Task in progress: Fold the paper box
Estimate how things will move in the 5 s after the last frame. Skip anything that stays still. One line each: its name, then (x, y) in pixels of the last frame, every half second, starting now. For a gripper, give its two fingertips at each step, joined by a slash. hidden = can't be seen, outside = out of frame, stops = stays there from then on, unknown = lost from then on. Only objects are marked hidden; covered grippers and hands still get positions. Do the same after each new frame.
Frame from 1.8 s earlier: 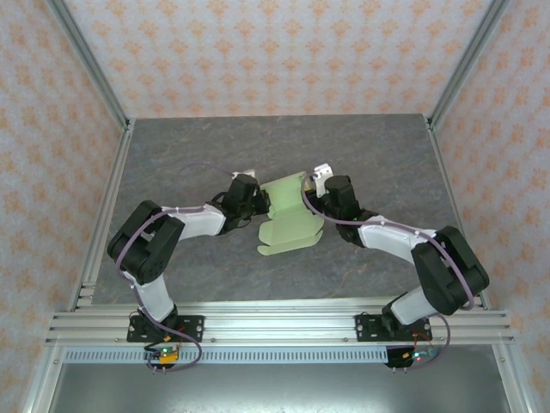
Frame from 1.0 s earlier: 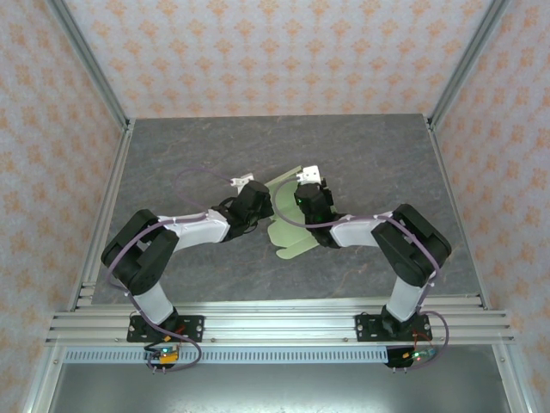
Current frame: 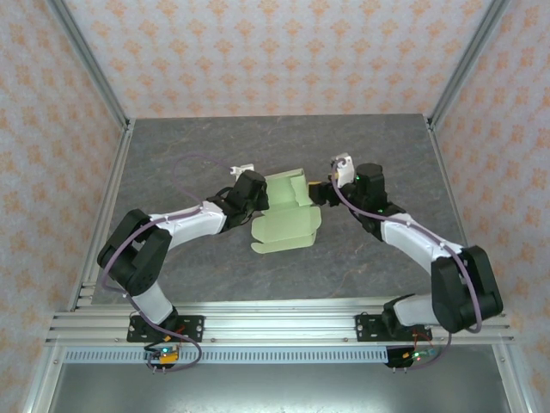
robot's left gripper: (258, 193)/(259, 193) (260, 196)/(261, 196) (266, 196)/(267, 196) (265, 195)/(266, 195) (265, 193)/(266, 193) (271, 188)/(272, 188) (278, 188)/(278, 188) stops
robot's right gripper: (310, 184)/(328, 177) (303, 183)/(312, 179) (312, 180)/(313, 180) (307, 181)/(319, 178) (316, 176)/(339, 168) (310, 203)/(326, 189) (309, 209)/(316, 202) (306, 204)/(317, 195) (307, 196)/(314, 189) (307, 196)/(320, 188) (307, 202)/(315, 197)

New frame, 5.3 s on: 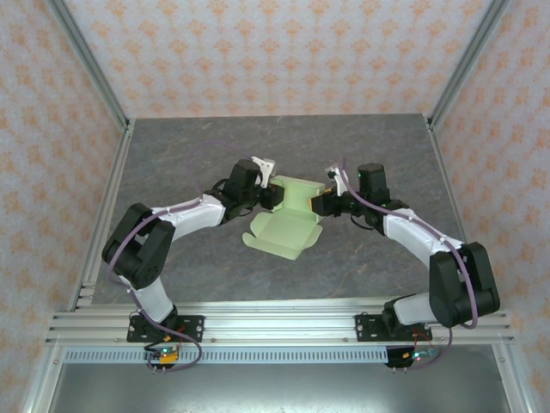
light green paper box: (289, 216) (288, 213) (287, 222) (289, 239) (292, 243) (294, 242) (297, 242) (297, 247) stops
robot's left gripper: (277, 190)/(283, 192) (252, 173)/(265, 178) (243, 182)/(257, 197) (255, 196)/(265, 217) (266, 192)/(274, 217) (283, 201)/(285, 224) (290, 207)/(290, 224) (292, 207)/(292, 222) (294, 198)/(298, 213) (310, 187)/(320, 205) (309, 205)/(326, 227)
robot's right gripper: (308, 201)/(315, 197) (309, 194)/(316, 189) (307, 201)/(311, 193) (306, 216)/(308, 206) (299, 221)/(302, 211) (300, 221)/(302, 209) (300, 221)/(302, 210) (301, 222)/(304, 209) (304, 211)/(314, 193) (371, 181)/(394, 203) (377, 183)/(396, 209)

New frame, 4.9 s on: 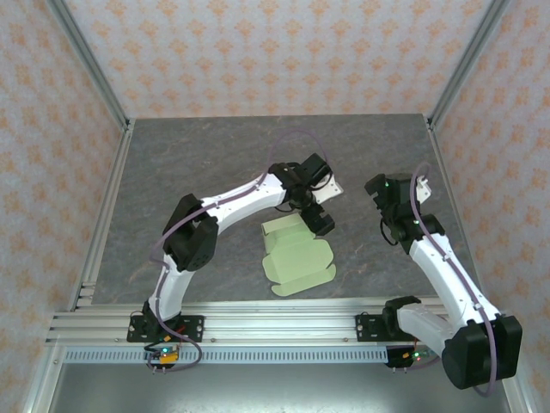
light green paper box: (296, 251) (296, 251) (301, 253) (297, 214) (301, 170) (307, 168) (311, 175) (314, 183) (317, 177) (314, 148) (312, 139)
robot's left gripper: (310, 205)/(327, 227) (305, 214)/(319, 230) (308, 216)/(316, 225) (278, 166)/(289, 169) (271, 146)/(281, 143) (275, 152)/(284, 147) (279, 164)/(288, 160) (281, 176)/(288, 171) (281, 181)/(286, 173) (277, 160)/(278, 150) (278, 158)/(277, 148)
robot's right gripper: (377, 184)/(396, 209) (374, 183)/(393, 208) (371, 183)/(389, 208) (351, 172)/(366, 197) (308, 185)/(312, 210) (303, 190)/(305, 207) (300, 209)/(301, 211) (301, 216)/(304, 219) (304, 183)/(316, 204) (338, 176)/(336, 201) (332, 155)/(325, 171)

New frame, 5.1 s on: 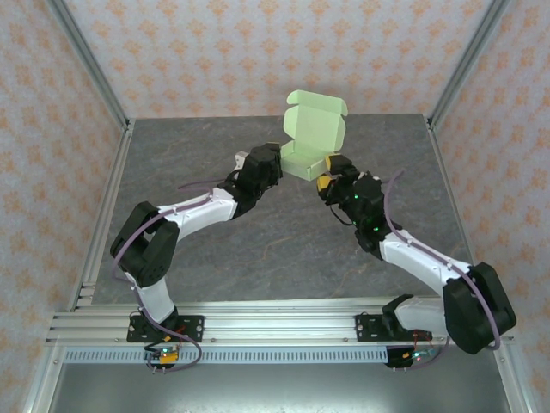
light green paper box: (312, 139) (311, 138) (323, 127) (302, 125) (297, 128) (296, 129) (297, 126) (293, 130) (285, 141) (276, 175) (273, 182)
robot's left gripper: (278, 159)/(277, 148) (277, 158)/(275, 147) (255, 169)/(258, 143) (256, 150)/(273, 141) (264, 155)/(279, 149) (256, 141)/(266, 131) (261, 133)/(265, 125) (268, 135)/(271, 129) (262, 140)/(268, 135) (257, 162)/(268, 157) (230, 199)/(245, 193)
robot's right gripper: (327, 156)/(321, 172) (315, 157)/(312, 169) (329, 149)/(326, 160) (322, 138)/(323, 144) (319, 137)/(319, 143) (318, 138)/(317, 144) (319, 133)/(317, 139) (320, 131)/(318, 137) (318, 137)/(319, 150) (315, 161)/(323, 172) (319, 172)/(335, 178)

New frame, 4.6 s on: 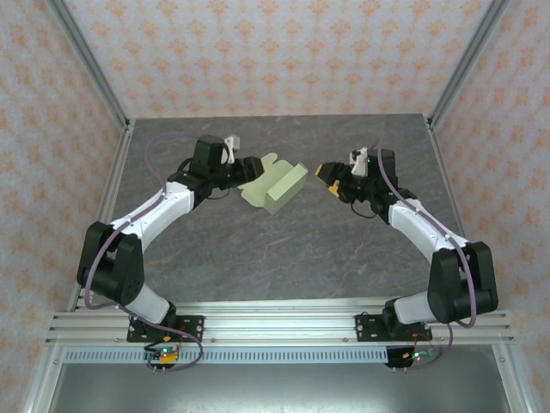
light green paper box: (274, 182) (273, 182) (274, 187) (277, 194) (278, 198) (282, 198) (287, 199) stops
robot's left gripper: (251, 172)/(263, 167) (227, 204)/(243, 198) (224, 211)/(241, 203) (226, 214)/(244, 204) (234, 214)/(251, 204) (255, 199)/(255, 199) (262, 183)/(263, 183) (261, 192)/(261, 192) (256, 189)/(256, 189) stops
robot's right gripper: (316, 173)/(326, 184) (309, 162)/(327, 166) (290, 163)/(304, 161) (294, 177)/(298, 176) (300, 186)/(302, 185) (299, 186)/(303, 186) (304, 185)/(317, 185) (315, 214)/(326, 214) (305, 223)/(316, 227) (305, 217)/(317, 217) (304, 218)/(312, 218)

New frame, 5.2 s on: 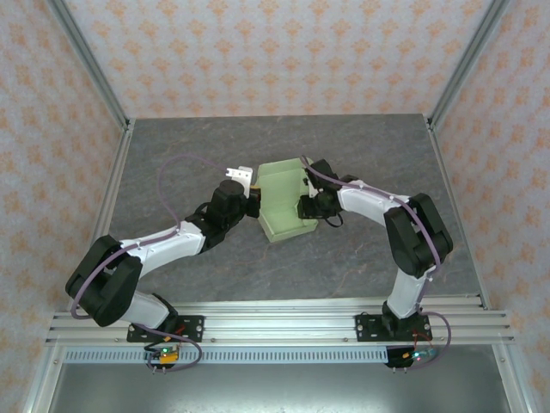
robot's right gripper: (302, 214)/(311, 213) (306, 215)/(310, 215) (308, 213)/(314, 211) (310, 210)/(318, 207) (311, 207)/(320, 203) (316, 204)/(320, 202) (317, 210)/(327, 207) (317, 206)/(334, 202) (315, 214)/(329, 211) (313, 215)/(325, 212) (311, 221)/(325, 217)

